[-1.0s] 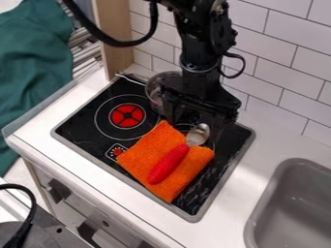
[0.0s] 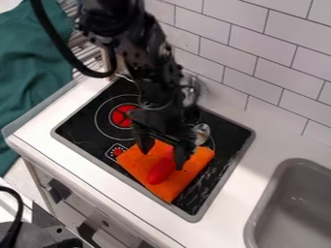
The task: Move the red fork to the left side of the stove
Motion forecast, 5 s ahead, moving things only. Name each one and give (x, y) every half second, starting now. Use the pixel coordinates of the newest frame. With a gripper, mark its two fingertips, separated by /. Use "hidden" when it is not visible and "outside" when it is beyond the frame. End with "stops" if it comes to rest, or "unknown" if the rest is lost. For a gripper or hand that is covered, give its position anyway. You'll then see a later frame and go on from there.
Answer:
red-handled spoon: (178, 154) (178, 154) (178, 154) (178, 154) (176, 154) (171, 135) (156, 115) (128, 110) (99, 106) (101, 108) (102, 110)
black robot gripper: (145, 154)/(179, 169) (148, 153)/(181, 169) (151, 153)/(183, 168) (154, 153)/(183, 167) (160, 154)/(179, 165) (158, 138)/(174, 147) (142, 121)/(159, 129) (115, 117)/(130, 125) (87, 112)/(101, 121) (91, 104)/(110, 115) (95, 96)/(119, 108)

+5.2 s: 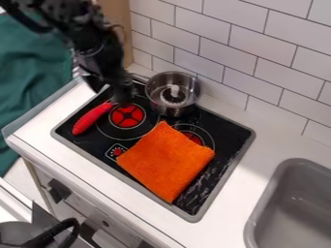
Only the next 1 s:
black robot gripper: (96, 93)/(123, 106) (124, 112)/(158, 127) (140, 123)/(178, 140)

